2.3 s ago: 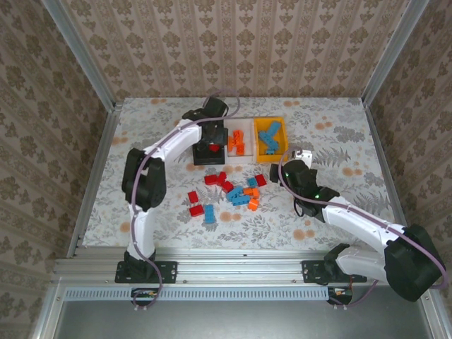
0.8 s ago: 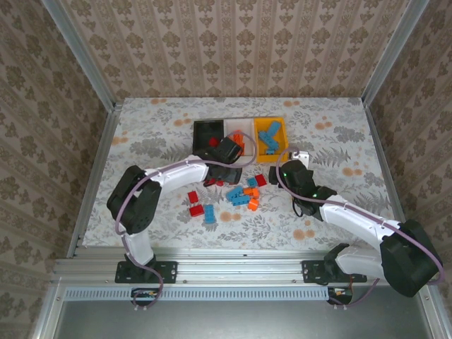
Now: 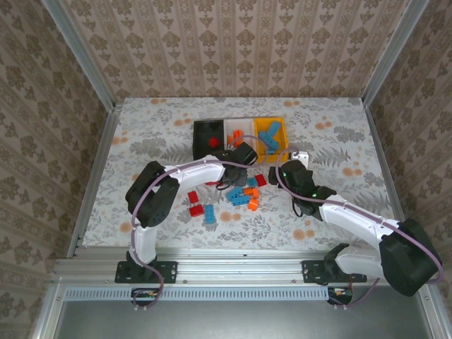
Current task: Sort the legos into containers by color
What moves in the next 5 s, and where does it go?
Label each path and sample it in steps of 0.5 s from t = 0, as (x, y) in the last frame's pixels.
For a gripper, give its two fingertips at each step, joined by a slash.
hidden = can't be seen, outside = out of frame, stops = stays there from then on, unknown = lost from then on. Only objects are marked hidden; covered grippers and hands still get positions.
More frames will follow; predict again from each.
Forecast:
red lego brick: hidden hidden (221, 179) (221, 179) (221, 179) (220, 179) hidden (221, 177) hidden hidden (207, 148)
robot's left gripper: (229, 178)/(239, 179) (230, 174)/(237, 175) (204, 127)/(211, 128) (199, 136)/(217, 138) (218, 167)/(227, 171) (220, 173)/(228, 177) (220, 172)/(229, 176) (219, 170)/(232, 175) (224, 174)/(227, 175) (207, 138)/(211, 138) (203, 139)/(216, 142)

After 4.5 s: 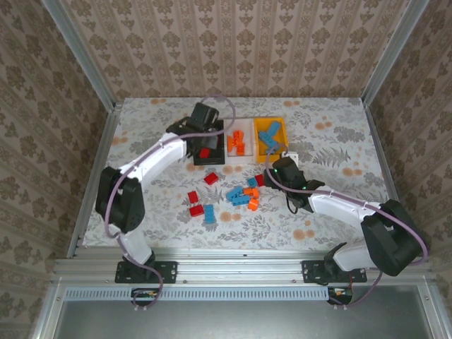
red lego brick: (210, 178) (210, 178) (210, 178) hidden hidden hidden hidden hidden hidden (215, 137) (215, 137)
robot's left gripper: (206, 137)/(210, 138) (203, 139)/(216, 142) (200, 167)/(216, 172) (205, 177)/(219, 183) (213, 177)/(220, 180) (202, 137)/(209, 139) (202, 140)/(212, 142) (182, 128)/(208, 126) (165, 137)/(186, 125) (174, 152)/(187, 136) (174, 151)/(187, 135)
robot's right gripper: (270, 173)/(290, 174) (270, 173)/(290, 174) (270, 171)/(290, 172) (270, 171)/(290, 172) (270, 171)/(290, 172) (270, 171)/(290, 172) (270, 171)/(290, 172) (253, 186)/(273, 185) (251, 202)/(271, 202) (245, 204)/(264, 203) (250, 204)/(260, 203)

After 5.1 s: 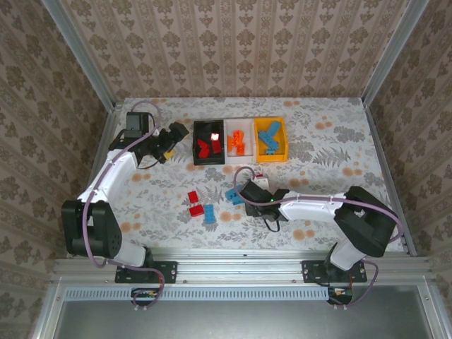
robot's left gripper: (174, 151)/(187, 135) (180, 151)/(191, 134) (179, 151)/(190, 134) (188, 153)/(200, 137) (199, 158)/(212, 143) (199, 158)/(212, 143) (192, 157)/(205, 141) (180, 156)/(192, 138) (180, 155)/(192, 137) (197, 160)/(211, 144) (198, 162)/(212, 146)
robot's right gripper: (251, 205)/(261, 204) (241, 154)/(251, 153) (234, 137)/(248, 132) (250, 154)/(264, 150) (253, 195)/(265, 192) (254, 196)/(261, 194) (255, 184)/(261, 183) (235, 138)/(242, 137) (238, 145)/(246, 143) (256, 185)/(269, 181) (257, 195)/(263, 193)

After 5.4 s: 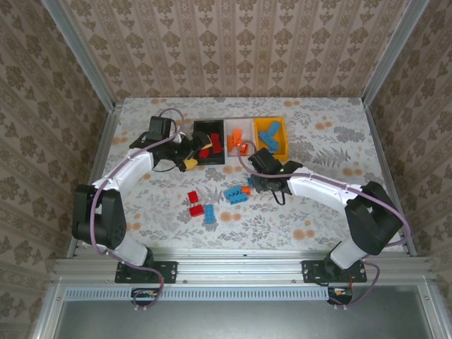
red lego brick: (193, 196) (193, 196) (193, 196) (193, 196) (193, 196) hidden hidden hidden hidden hidden (210, 145)
robot's left gripper: (197, 161)/(210, 145) (178, 156)/(189, 138) (177, 156)/(188, 137) (179, 155)/(190, 136) (177, 156)/(188, 137) (154, 153)/(162, 132) (155, 153)/(162, 132) (157, 153)/(164, 132) (170, 152)/(179, 133) (172, 152)/(180, 132) (179, 153)/(189, 134)
robot's right gripper: (259, 181)/(264, 180) (235, 148)/(239, 147) (238, 138)/(243, 137) (232, 140)/(245, 137) (202, 184)/(217, 176) (185, 202)/(201, 194) (192, 197)/(199, 193) (196, 182)/(203, 178) (207, 136)/(214, 134) (202, 141)/(213, 137) (219, 149)/(231, 144)

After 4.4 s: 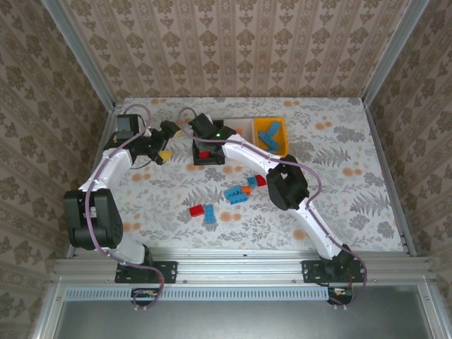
red lego brick: (261, 180) (261, 180) hidden hidden hidden hidden hidden hidden (210, 153) stops
robot's left gripper: (172, 152)/(180, 132) (174, 152)/(183, 133) (206, 163)/(220, 148) (204, 162)/(218, 147) (203, 162)/(217, 147) (201, 161)/(216, 146) (174, 153)/(185, 134) (173, 153)/(184, 134) (172, 153)/(183, 134) (151, 153)/(157, 132) (154, 153)/(161, 132)
robot's right gripper: (203, 141)/(213, 137) (210, 146)/(222, 142) (260, 178)/(273, 175) (267, 177)/(279, 175) (266, 174)/(281, 172) (267, 173)/(275, 172) (226, 148)/(233, 147) (204, 145)/(212, 143) (205, 150)/(217, 145) (189, 207)/(207, 195) (191, 211)/(204, 200)

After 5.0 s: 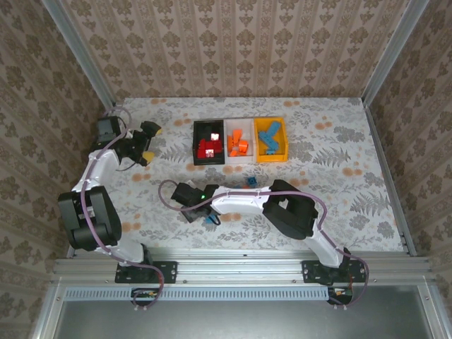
robot's left gripper: (154, 153)/(161, 132) (156, 153)/(163, 132) (159, 153)/(166, 132) (161, 153)/(169, 132) (171, 154)/(180, 134) (174, 154)/(184, 135) (201, 159)/(214, 143) (205, 164)/(219, 149) (204, 164)/(219, 150) (203, 163)/(218, 149) (213, 163)/(229, 151)
robot's right gripper: (191, 211)/(204, 200) (193, 208)/(204, 199) (199, 198)/(209, 191) (202, 177)/(213, 172) (201, 140)/(212, 136) (201, 141)/(217, 135) (238, 164)/(251, 161) (228, 200)/(249, 195) (226, 200)/(244, 195) (231, 202)/(247, 198) (258, 141)/(274, 140)

